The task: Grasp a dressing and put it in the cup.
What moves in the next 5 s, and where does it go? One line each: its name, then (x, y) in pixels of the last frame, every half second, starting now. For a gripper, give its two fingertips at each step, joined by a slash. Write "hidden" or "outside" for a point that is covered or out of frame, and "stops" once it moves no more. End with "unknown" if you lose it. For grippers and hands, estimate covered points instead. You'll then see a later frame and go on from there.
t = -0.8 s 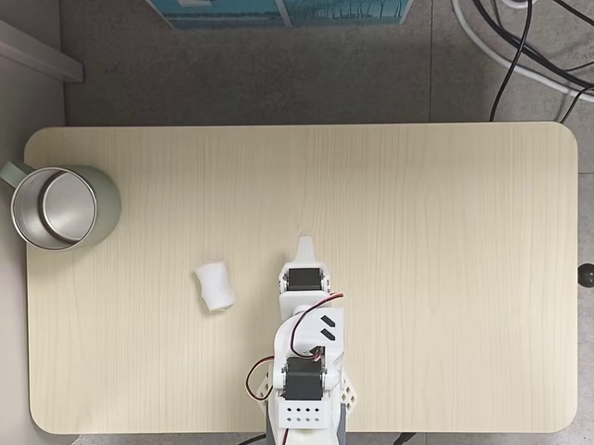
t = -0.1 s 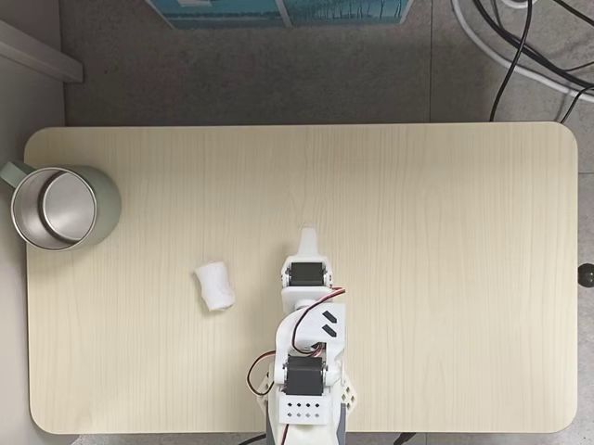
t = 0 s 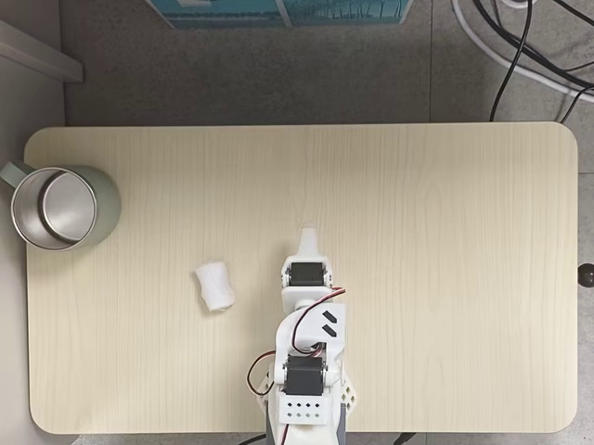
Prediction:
white rolled gauze dressing: (215, 286) (215, 286) (215, 286) (215, 286) (215, 286) hidden hidden (188, 301) (113, 252) (74, 215) (59, 208)
white robot gripper: (309, 229)/(309, 226) (295, 241)/(301, 235) (230, 257)/(268, 270) (210, 276)/(251, 284) (196, 290)/(238, 292) (197, 291)/(236, 289) (204, 294)/(226, 292) (181, 307)/(200, 303) (102, 254)/(123, 257) (64, 216)/(85, 222) (30, 205)/(73, 217)

